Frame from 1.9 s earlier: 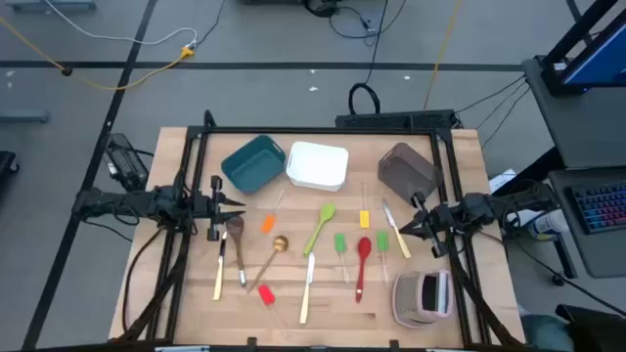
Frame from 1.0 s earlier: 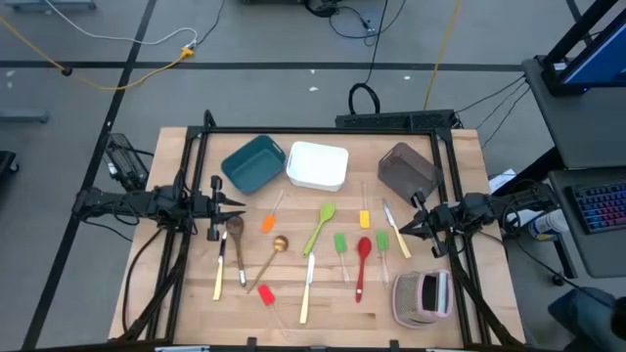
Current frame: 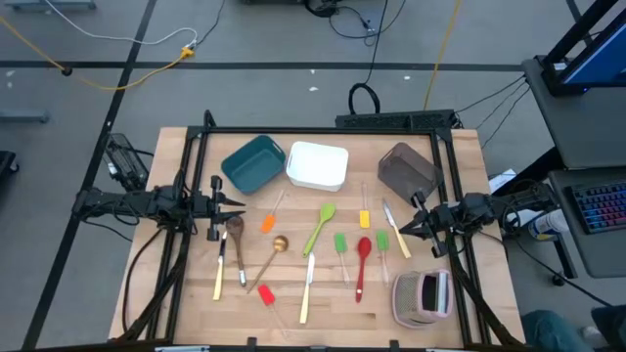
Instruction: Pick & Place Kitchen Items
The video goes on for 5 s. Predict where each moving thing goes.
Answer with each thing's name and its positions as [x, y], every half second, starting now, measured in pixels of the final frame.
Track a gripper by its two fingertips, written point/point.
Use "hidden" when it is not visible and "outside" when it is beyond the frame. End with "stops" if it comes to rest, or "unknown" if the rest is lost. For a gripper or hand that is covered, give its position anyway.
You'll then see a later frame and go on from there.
robot's right gripper: [399, 233]/[399, 233] [399, 233]/[399, 233] [399, 233]/[399, 233] [399, 233]/[399, 233] [399, 233]/[399, 233] [399, 233]/[399, 233] [399, 233]/[399, 233] [399, 233]/[399, 233] [400, 233]/[400, 233] [403, 230]/[403, 230] [397, 214]/[397, 214]

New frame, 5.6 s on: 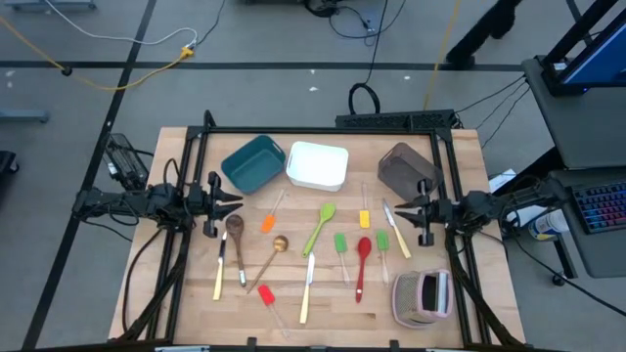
robot's left gripper: [243, 199]/[243, 205] [243, 199]/[243, 205] [239, 192]/[239, 197] [239, 183]/[240, 189] [247, 185]/[248, 194] [248, 177]/[251, 192] [259, 188]/[263, 200] [255, 222]/[261, 231] [237, 241]/[248, 246] [232, 245]/[244, 249] [238, 242]/[240, 243]
robot's right gripper: [395, 213]/[395, 210] [392, 212]/[392, 200] [389, 201]/[390, 189] [376, 195]/[378, 183] [372, 197]/[374, 186] [371, 198]/[374, 187] stops

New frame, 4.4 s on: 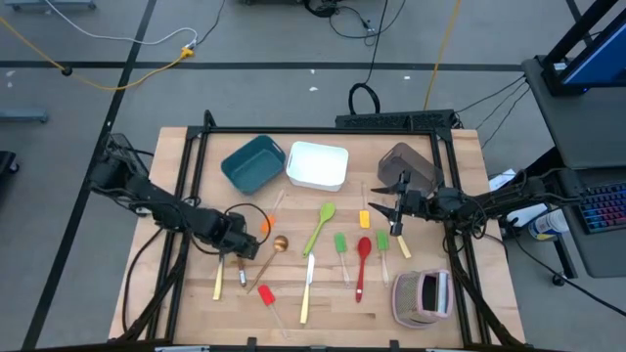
dark wooden spoon: [238, 246] [238, 246] [244, 234] [258, 213] [263, 178] [254, 163] [249, 164] stops
robot's left gripper: [232, 246]/[244, 250] [237, 243]/[241, 244] [247, 235]/[248, 235] [261, 215]/[261, 215] [265, 173]/[266, 175] [253, 160]/[254, 161] [247, 169]/[247, 171] [246, 166]/[247, 169] [241, 159]/[243, 165] [250, 168]/[253, 173] [266, 207]/[268, 212]

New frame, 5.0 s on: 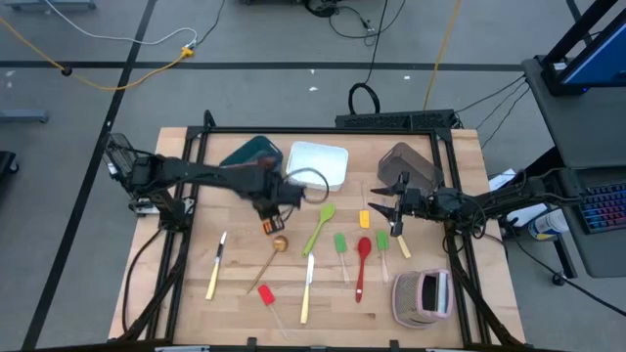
gold metal spoon: [269, 261] [269, 261] [269, 261] [270, 262] [268, 254] [264, 242] [259, 229] [256, 211] [254, 188] [251, 166] [252, 166]
robot's left gripper: [266, 207]/[268, 212] [277, 253]/[279, 258] [270, 257]/[273, 261] [273, 254]/[277, 258] [270, 251]/[273, 255] [271, 251]/[272, 252] [268, 239]/[268, 239] [260, 192]/[260, 192] [252, 160]/[252, 160] [255, 165]/[256, 165] [259, 163]/[260, 165]

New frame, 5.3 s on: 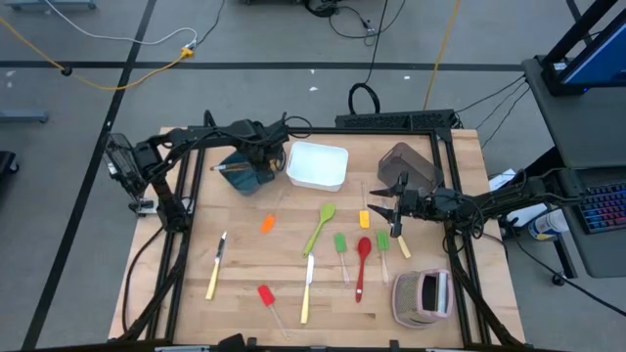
robot's left gripper: [258, 161]/[260, 165] [259, 161]/[262, 165] [266, 162]/[269, 166] [272, 173]/[274, 178] [274, 181]/[276, 186] [274, 183]/[276, 188] [275, 190]/[277, 195] [295, 213]/[296, 219] [299, 225]/[300, 230] stops
robot's right gripper: [368, 204]/[370, 193] [368, 210]/[369, 198] [345, 233]/[343, 221] [320, 236]/[316, 225] [321, 234]/[317, 224] [321, 231]/[318, 225] [317, 229]/[317, 227] [314, 226]/[313, 224] [313, 225]/[313, 224] [310, 224]/[310, 223] [308, 224]/[308, 222]

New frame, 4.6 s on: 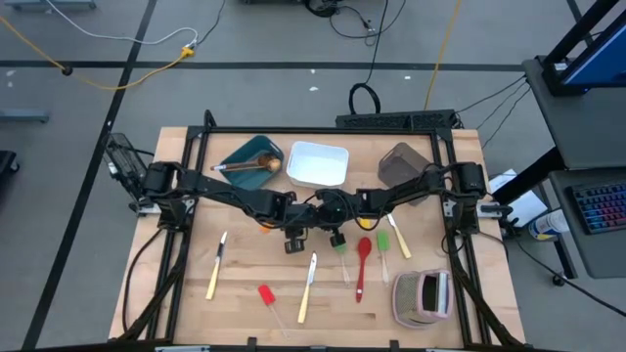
green silicone spoon: hidden hidden hidden hidden hidden hidden hidden hidden [272, 190] [251, 169] [252, 172]
robot's left gripper: [301, 223]/[302, 229] [299, 222]/[300, 227] [299, 222]/[300, 229] [297, 222]/[298, 236] [297, 221]/[298, 230] [297, 220]/[298, 226] [298, 221]/[298, 224] [287, 220]/[288, 223] [252, 196]/[254, 199] [236, 174]/[238, 177] [239, 181]/[241, 183]

